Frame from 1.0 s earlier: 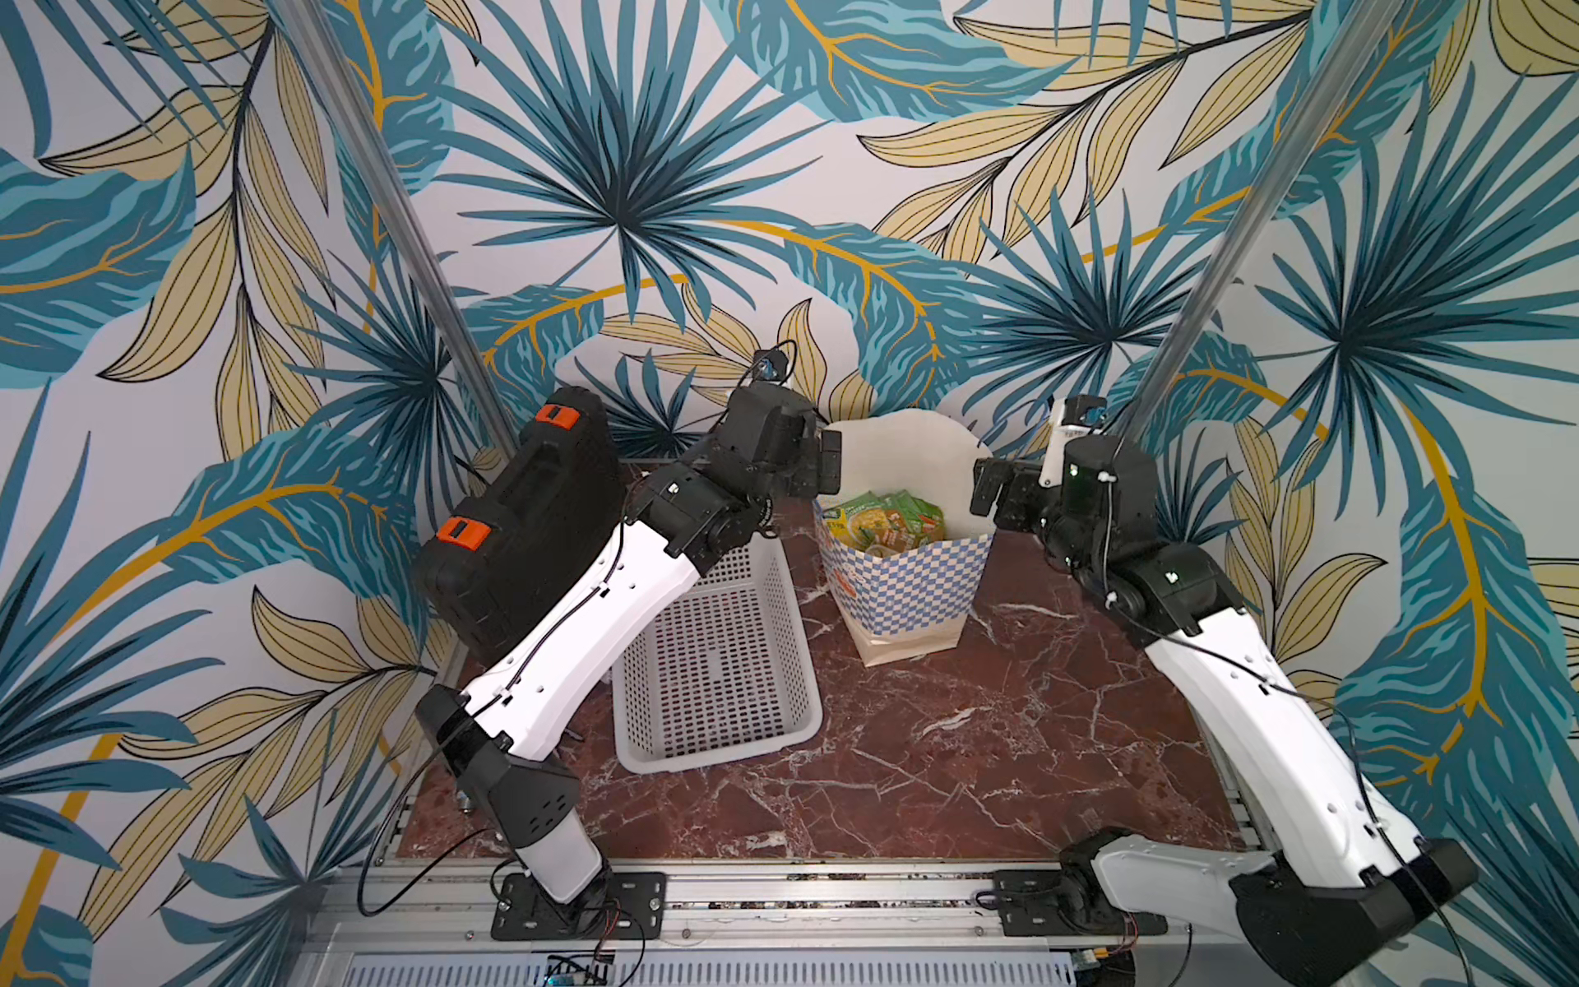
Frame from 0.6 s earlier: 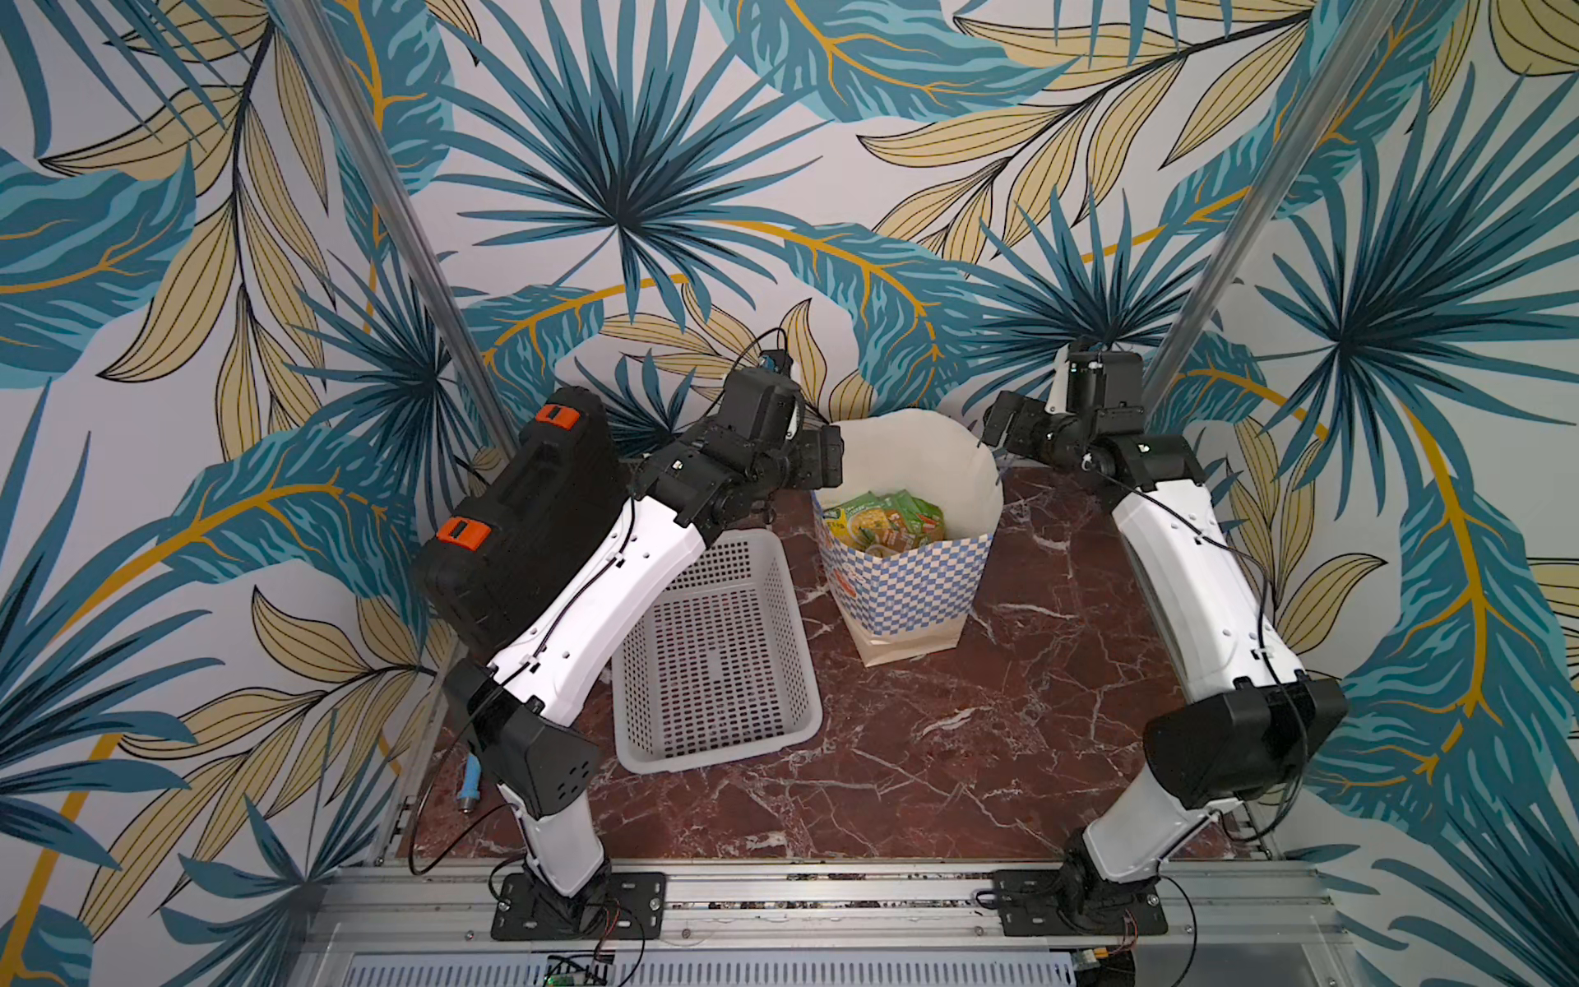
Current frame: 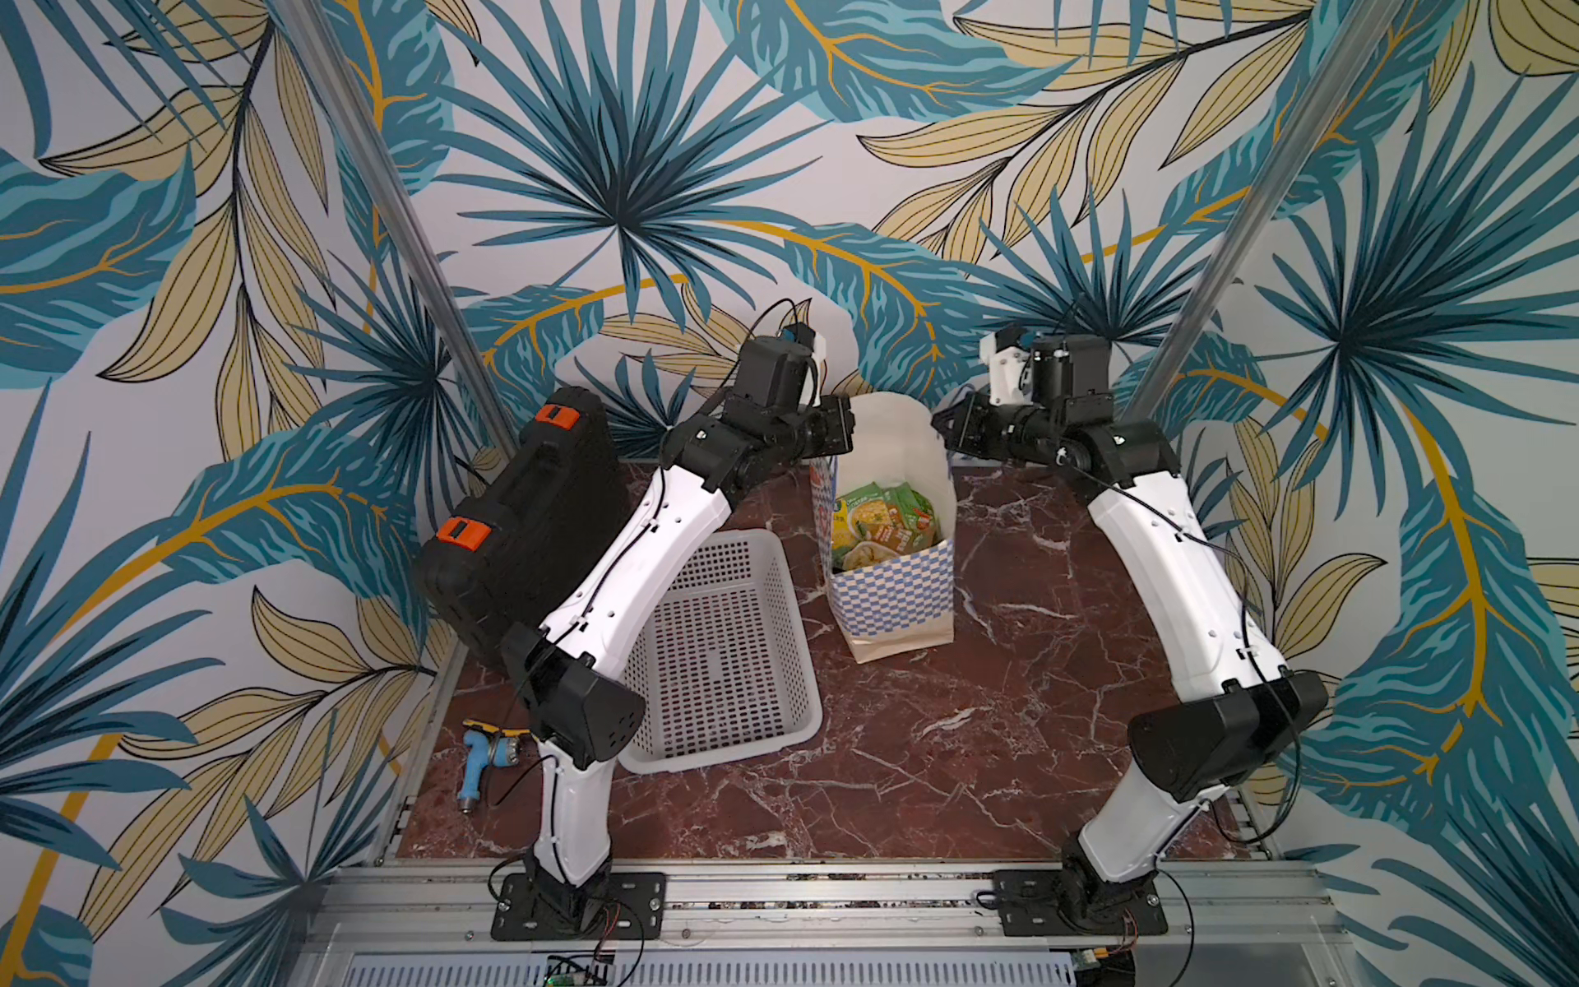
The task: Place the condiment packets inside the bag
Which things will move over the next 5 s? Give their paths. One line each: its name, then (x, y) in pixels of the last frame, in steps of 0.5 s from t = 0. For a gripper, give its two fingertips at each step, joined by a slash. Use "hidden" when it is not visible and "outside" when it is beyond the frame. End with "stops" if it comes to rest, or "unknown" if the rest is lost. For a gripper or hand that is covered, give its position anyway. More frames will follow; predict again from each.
blue checkered paper bag: (886, 528) (888, 575) (876, 600) (857, 559) (832, 575) stops
white perforated plastic basket: (711, 651) (688, 656) (678, 659) stops
green and yellow condiment packets: (883, 531) hidden (871, 587) (854, 563) (819, 572) stops
robot's left gripper: (857, 420)/(858, 420) (889, 429)/(890, 429) (879, 473)/(880, 473) (844, 452)/(845, 452) (825, 472)/(858, 467) (712, 472)/(780, 466) (625, 577)/(699, 566) (591, 622)/(664, 610) (591, 629)/(660, 632) (599, 601)/(663, 607) (607, 588)/(669, 596)
robot's right gripper: (934, 414)/(934, 414) (896, 444)/(896, 444) (901, 473)/(901, 473) (875, 456)/(876, 456) (864, 468)/(881, 470) (959, 483)/(1026, 480) (1022, 566)/(1102, 573) (1039, 603)/(1112, 619) (1029, 598)/(1094, 617) (1012, 585)/(1075, 597) (1005, 580)/(1067, 588)

